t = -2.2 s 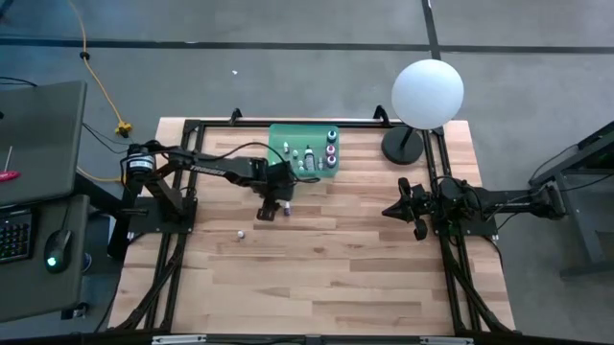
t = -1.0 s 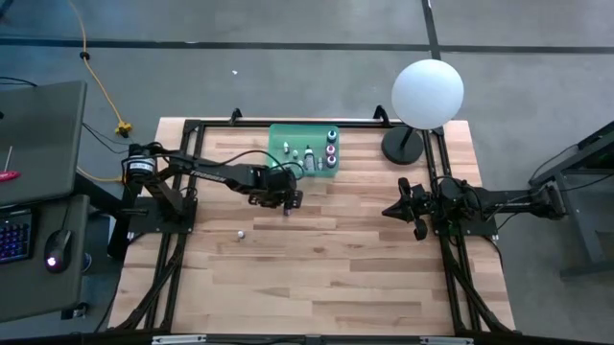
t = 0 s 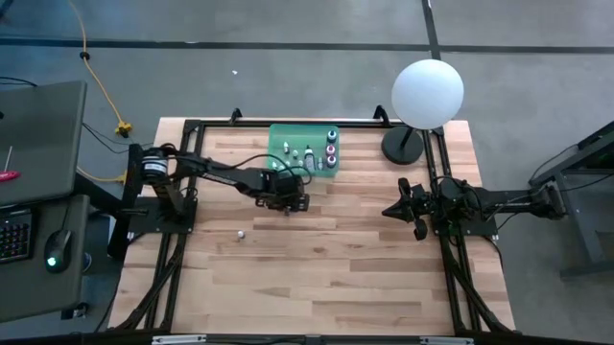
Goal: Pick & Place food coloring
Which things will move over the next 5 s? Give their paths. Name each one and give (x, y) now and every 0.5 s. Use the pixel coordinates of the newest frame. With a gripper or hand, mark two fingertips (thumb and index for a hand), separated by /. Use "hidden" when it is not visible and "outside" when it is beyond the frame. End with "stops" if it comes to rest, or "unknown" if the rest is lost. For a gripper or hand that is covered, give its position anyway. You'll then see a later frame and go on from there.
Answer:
purple food coloring bottle: (287, 210) (291, 215) (290, 214) (289, 214) (289, 215) (289, 215) (287, 215) hidden hidden hidden (289, 153)
robot's left gripper: (287, 206)/(297, 206) (286, 210)/(294, 211) (287, 210)/(294, 211) (284, 215)/(292, 216) (284, 215)/(292, 217) (284, 215)/(292, 217) (285, 215)/(289, 216) (286, 215)/(289, 216) (286, 213)/(288, 214) (283, 209)/(285, 210) (284, 181)/(286, 181)

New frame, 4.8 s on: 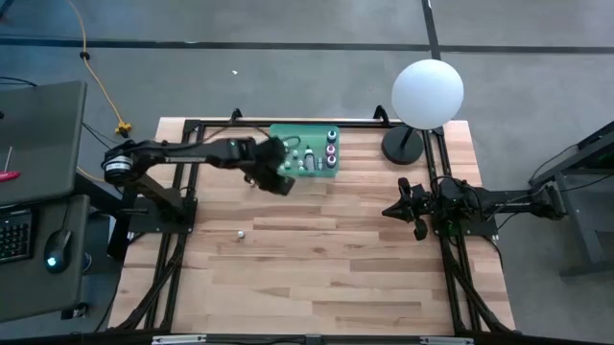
purple food coloring bottle: hidden (289, 151) (287, 141) (281, 140) (278, 140) (283, 145) (284, 145) (284, 145) (281, 150) stops
human hand: outside outside outside outside (239, 340)/(228, 334) (248, 335)/(238, 328) (250, 334)/(240, 326) (252, 331)/(241, 325) (252, 331)/(241, 326) outside outside
robot's left gripper: (282, 193)/(284, 193) (291, 159)/(293, 158) (288, 148)/(289, 146) (282, 143)/(283, 141) (280, 142)/(281, 140) (283, 148)/(284, 146) (283, 147)/(284, 145) (282, 147)/(284, 144) (283, 146)/(285, 141) (289, 129)/(291, 125) (268, 115)/(265, 115)

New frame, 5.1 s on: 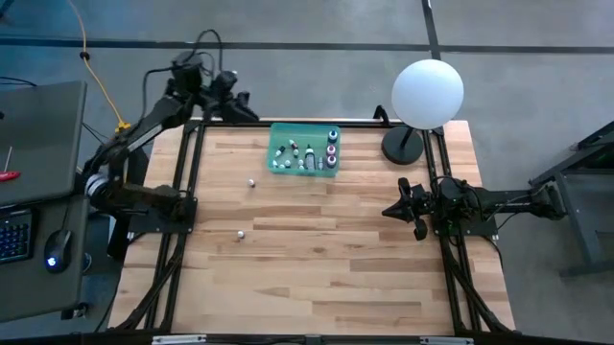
robot's left gripper: (260, 117)/(257, 118) (226, 129)/(228, 133) (220, 155)/(221, 160) (232, 172)/(232, 177) (248, 173)/(248, 181) (247, 179)/(246, 190) (251, 175)/(251, 187) stops

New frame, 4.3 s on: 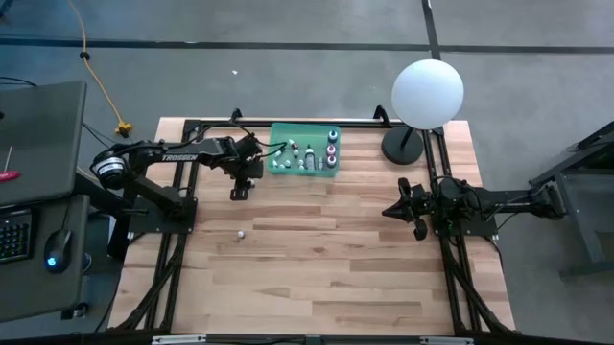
white-capped food coloring bottle: (252, 183) (253, 183) (253, 182) (255, 179) (271, 158) hidden hidden hidden hidden hidden (282, 142)
robot's left gripper: (252, 179)/(251, 187) (250, 180)/(250, 185) (251, 180)/(251, 184) (251, 178)/(251, 183) (267, 156)/(268, 160) (280, 141)/(281, 146) (275, 136)/(276, 140) (278, 137)/(279, 141) (278, 137)/(280, 141) (278, 138)/(280, 143) (283, 129)/(284, 135)

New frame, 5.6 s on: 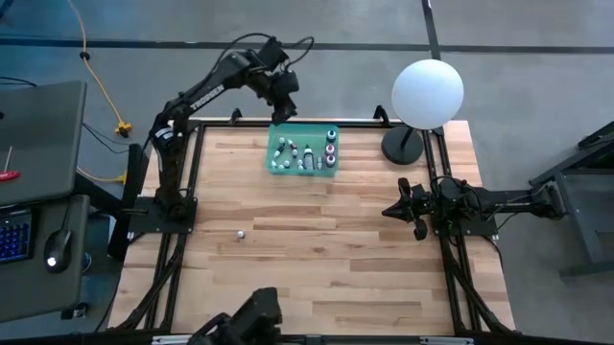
robot's left gripper: (292, 109)/(294, 115) (286, 111)/(286, 116) (261, 125)/(261, 131) (231, 171)/(232, 178) (226, 212)/(227, 219) (236, 227)/(235, 234) (243, 230)/(242, 237) (240, 230)/(240, 237) (232, 231)/(234, 238) (227, 235)/(228, 242) (225, 237)/(227, 244)

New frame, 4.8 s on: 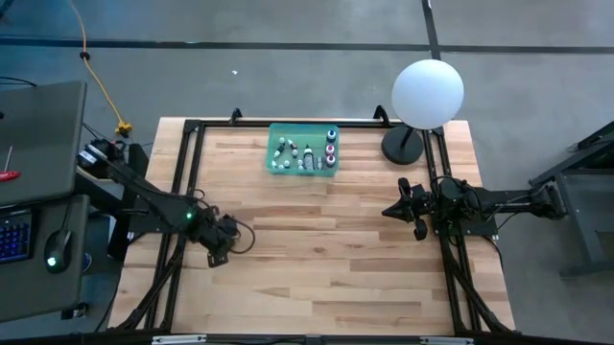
white-capped food coloring bottle: (239, 235) (238, 235) (238, 236) (238, 236) (237, 236) hidden hidden hidden hidden hidden (277, 129)
robot's left gripper: (226, 236)/(227, 243) (227, 239)/(229, 246) (224, 238)/(226, 245) (225, 239)/(227, 246) (225, 241)/(226, 243) (228, 242)/(229, 244) (246, 223)/(247, 225) (262, 169)/(264, 169) (278, 157)/(280, 156) (291, 138)/(293, 137) (276, 133)/(278, 132)

